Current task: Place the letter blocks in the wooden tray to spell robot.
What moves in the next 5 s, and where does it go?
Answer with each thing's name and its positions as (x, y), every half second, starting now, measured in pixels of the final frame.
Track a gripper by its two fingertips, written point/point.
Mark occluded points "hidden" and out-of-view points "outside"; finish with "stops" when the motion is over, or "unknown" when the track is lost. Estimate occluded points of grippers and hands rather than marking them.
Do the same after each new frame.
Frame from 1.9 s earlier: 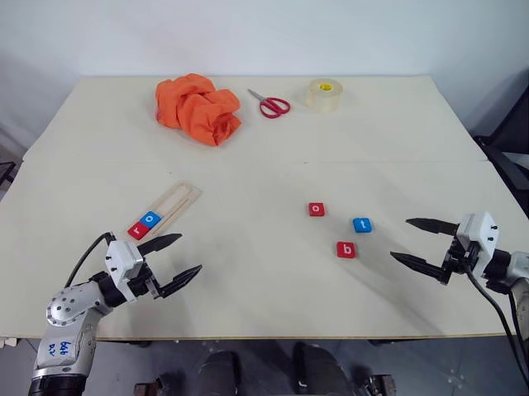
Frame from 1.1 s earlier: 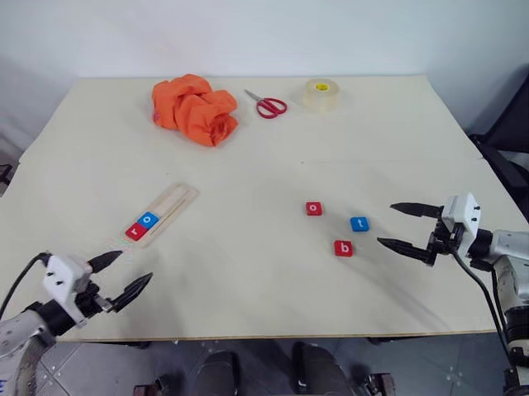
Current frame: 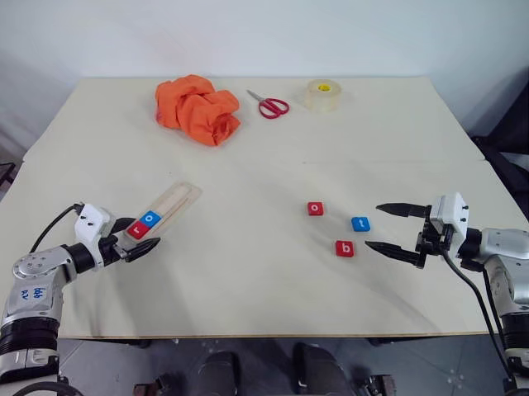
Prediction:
wooden tray: (163, 215) (166, 213) (230, 226) (259, 241) (283, 256) (283, 261) stops
red letter r block: (138, 230) (145, 225) (201, 232) (230, 243) (254, 254) (254, 258) stops
blue letter o block: (150, 219) (163, 211) (224, 224) (254, 239) (279, 252) (278, 257) stops
left gripper: (136, 219)/(160, 238) (139, 219)/(160, 236) (200, 219)/(210, 248) (230, 230)/(236, 261) (255, 241)/(257, 273) (250, 242)/(252, 278) (208, 232)/(210, 272) (211, 231)/(211, 272) (223, 231)/(221, 273) (235, 243)/(234, 288) (238, 244)/(237, 289)
right gripper: (376, 207)/(365, 242) (380, 203)/(367, 238) (379, 198)/(365, 233) (379, 204)/(365, 239) (379, 207)/(365, 242) (384, 208)/(369, 242) (387, 226)/(362, 251) (385, 253)/(356, 271) (382, 245)/(353, 262) (364, 227)/(336, 238) (360, 236)/(336, 248)

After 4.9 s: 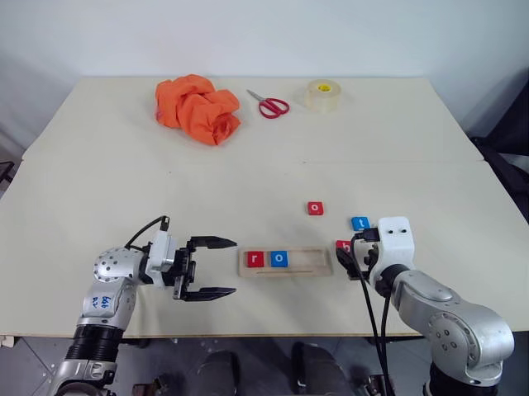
red letter b block: (345, 248) (345, 248) (353, 247) (359, 258) (363, 263) (361, 261) (356, 253) (329, 246) (302, 249) (297, 257) (296, 257)
left gripper: (237, 244)/(236, 290) (239, 243)/(238, 289) (238, 247)/(236, 294) (231, 242)/(230, 287) (224, 239)/(224, 283) (218, 241)/(219, 285) (216, 242)/(217, 286) (217, 239)/(218, 283) stops
right gripper: (360, 236)/(336, 248) (356, 236)/(334, 249) (358, 238)/(345, 249) (367, 245)/(345, 256) (369, 249)/(350, 272) (362, 244)/(358, 275) (356, 241)/(355, 263) (329, 237)/(327, 255) (301, 238)/(300, 257) (296, 242)/(296, 267) (303, 243)/(303, 265)

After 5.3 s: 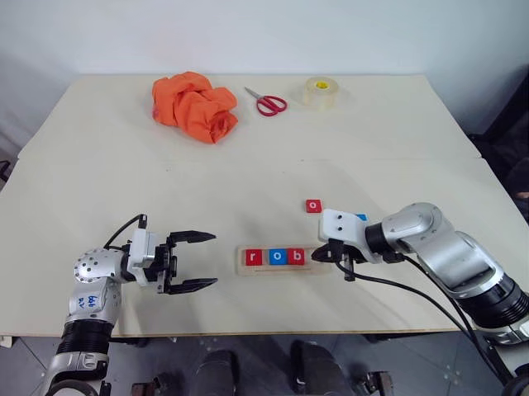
blue letter o block: (279, 257) (274, 257) (268, 257) (267, 257) (266, 257) (266, 257) stops
red letter b block: (296, 257) (291, 256) (285, 256) (283, 256) (283, 256) (283, 256) stops
red letter o block: (314, 206) (314, 206) (314, 206) (314, 206) (314, 206) (314, 206) (314, 206) (313, 206) (311, 204) (320, 206) (356, 239)
left gripper: (216, 236)/(217, 280) (215, 240)/(217, 284) (215, 240)/(218, 283) (216, 234)/(219, 278) (216, 230)/(219, 271) (215, 226)/(218, 266) (213, 227)/(216, 268) (209, 241)/(214, 284) (206, 246)/(212, 289) (208, 245)/(213, 289) (212, 244)/(214, 289)
right gripper: (312, 254)/(312, 257) (300, 254)/(299, 258) (296, 248)/(295, 251) (313, 235)/(310, 240) (356, 224)/(341, 241) (390, 215)/(367, 241) (381, 210)/(356, 233) (334, 200)/(307, 214) (317, 200)/(297, 210) (327, 205)/(315, 212) (365, 240)/(347, 246)

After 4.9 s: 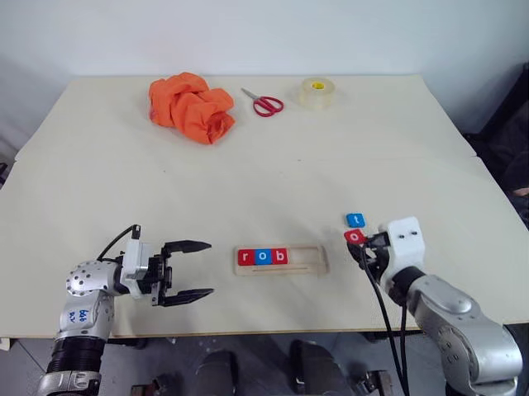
red letter o block: (355, 237) (360, 250) (360, 250) (356, 246) (341, 234) (298, 249) (295, 255) stops
left gripper: (212, 245)/(213, 290) (214, 241)/(216, 285) (216, 240)/(219, 284) (217, 243)/(221, 287) (216, 243)/(221, 287) (212, 242)/(217, 285) (209, 247)/(216, 290) (213, 242)/(219, 285) (216, 237)/(221, 280) stops
right gripper: (364, 238)/(348, 243) (370, 247)/(342, 254) (368, 236)/(353, 261) (358, 231)/(352, 259) (342, 225)/(339, 243) (298, 239)/(298, 258) (293, 241)/(296, 267) (335, 241)/(325, 265) (376, 241)/(354, 263) (395, 232)/(367, 249) (370, 221)/(348, 229)

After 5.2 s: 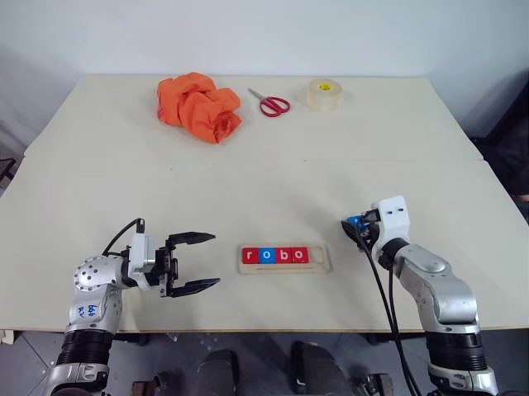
blue letter t block: (357, 223) (365, 228) (358, 248) (353, 252) (349, 244) (341, 238) (318, 252) (315, 255) stops
right gripper: (362, 217)/(342, 222) (371, 223)/(353, 226) (373, 235)/(349, 242) (374, 228)/(349, 250) (357, 229)/(344, 252) (340, 229)/(335, 247) (316, 242)/(315, 261) (310, 242)/(311, 265) (311, 245)/(311, 270) (311, 260)/(310, 265) (318, 254)/(318, 264)

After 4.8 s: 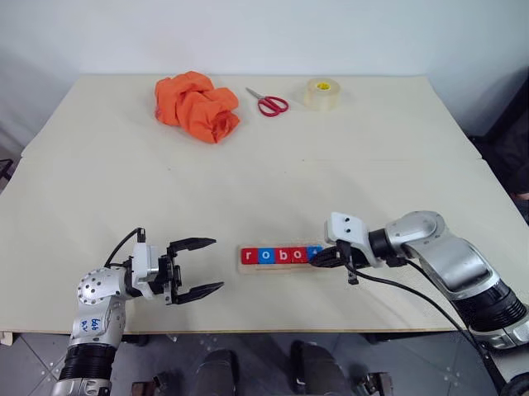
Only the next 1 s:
left gripper: (217, 240)/(224, 283) (206, 232)/(218, 273) (196, 224)/(212, 262)
right gripper: (310, 259)/(309, 263) (335, 244)/(336, 265) (360, 229)/(362, 266)

